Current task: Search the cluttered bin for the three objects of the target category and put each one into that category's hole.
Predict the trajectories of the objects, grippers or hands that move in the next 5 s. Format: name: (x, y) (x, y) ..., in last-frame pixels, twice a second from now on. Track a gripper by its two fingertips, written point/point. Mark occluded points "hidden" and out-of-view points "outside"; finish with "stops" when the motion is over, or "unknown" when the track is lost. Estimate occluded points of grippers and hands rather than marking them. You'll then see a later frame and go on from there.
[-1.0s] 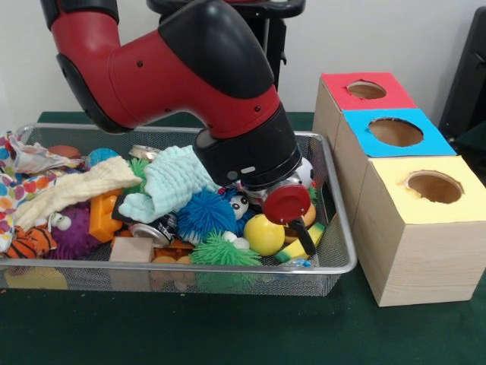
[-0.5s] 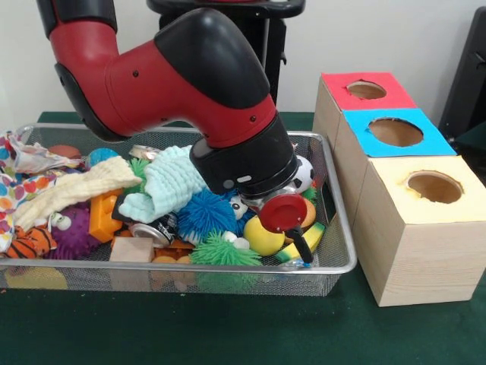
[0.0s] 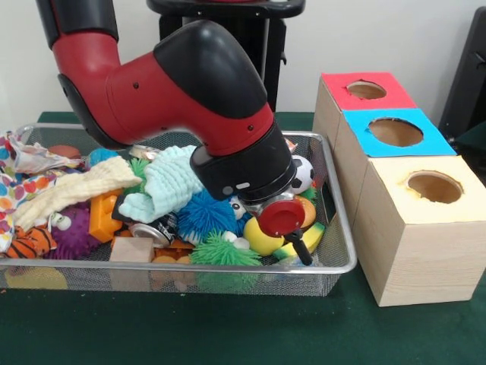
gripper: (305, 239)/(314, 257) (303, 241)/(311, 260) (295, 243)/(303, 261) (294, 242)/(301, 260) (290, 238)/(297, 257) (297, 242)/(306, 261) (298, 245)/(307, 264) (298, 245)/(306, 264) (295, 244)/(303, 263) (287, 242)/(295, 261) (286, 241)/(293, 261)

